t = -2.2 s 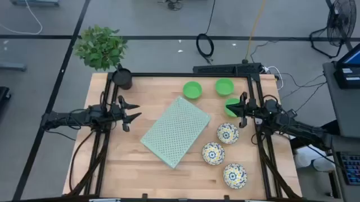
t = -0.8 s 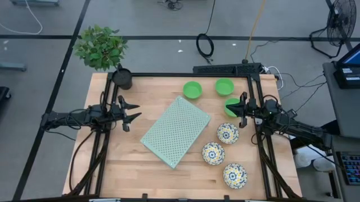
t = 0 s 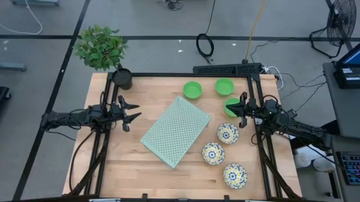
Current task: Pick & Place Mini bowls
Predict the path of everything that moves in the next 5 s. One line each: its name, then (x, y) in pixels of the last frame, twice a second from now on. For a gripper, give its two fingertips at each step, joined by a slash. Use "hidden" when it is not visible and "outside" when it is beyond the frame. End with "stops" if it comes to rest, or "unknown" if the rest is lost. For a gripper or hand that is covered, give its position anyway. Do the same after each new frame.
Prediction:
robot's right gripper: (225, 108)/(225, 108) (225, 108)/(225, 108) (225, 108)/(225, 108) (225, 108)/(225, 108) (225, 108)/(225, 108) (225, 108)/(225, 108) (225, 108)/(225, 108) (225, 107)/(225, 107) (228, 98)/(228, 97) (241, 100)/(249, 98) (242, 106)/(250, 104)

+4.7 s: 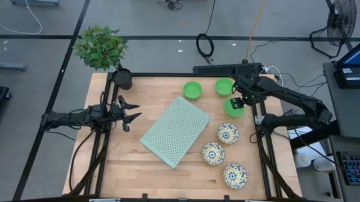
green mini bowl: (234, 107) (234, 107) (234, 107) (234, 107) (234, 107) (234, 107) (234, 107) (234, 107) (233, 107) (225, 90) (213, 90)
robot's right gripper: (241, 106)/(249, 103) (241, 106)/(249, 105) (241, 105)/(247, 104) (241, 106)/(246, 104) (239, 105)/(244, 104) (241, 105)/(245, 104) (242, 105)/(246, 104) (243, 106)/(245, 105) (242, 103)/(242, 103) (233, 86)/(233, 86) (221, 86)/(221, 86)

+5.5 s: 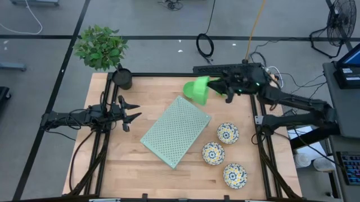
green mini bowl: (201, 90) (194, 90) (186, 89) (182, 93) (187, 107) (190, 111) stops
robot's right gripper: (205, 82)/(205, 82) (187, 57)/(187, 57) (186, 63)/(186, 63) (188, 87)/(188, 87) (193, 101)/(193, 101) (196, 105)/(196, 105) (196, 105)/(196, 105) (196, 105)/(196, 105) (193, 105)/(195, 103) (195, 98)/(197, 96) (204, 88)/(207, 85)

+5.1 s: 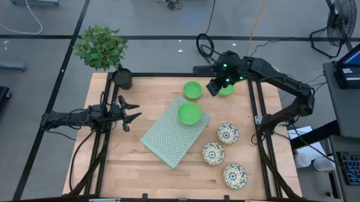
robot's right gripper: (207, 86)/(210, 84) (227, 80)/(230, 78) (238, 78)/(242, 75) (239, 76)/(243, 74) (231, 82)/(235, 80) (231, 90)/(234, 88) (242, 86)/(245, 84) (237, 93)/(239, 91) (229, 103)/(230, 99) stops

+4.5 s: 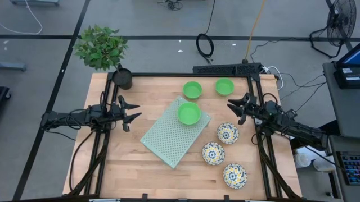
robot's right gripper: (227, 104)/(228, 101) (227, 104)/(228, 101) (227, 103)/(229, 99) (227, 100)/(229, 96) (228, 96)/(231, 92) (228, 96)/(230, 93) (226, 99)/(228, 97) (230, 91)/(233, 89) (230, 81)/(236, 79) (233, 85)/(239, 83) (232, 85)/(237, 84)

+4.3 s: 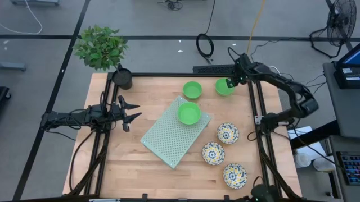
robot's right gripper: (233, 82)/(239, 80) (232, 85)/(237, 83) (233, 86)/(237, 85) (230, 87)/(234, 86) stops

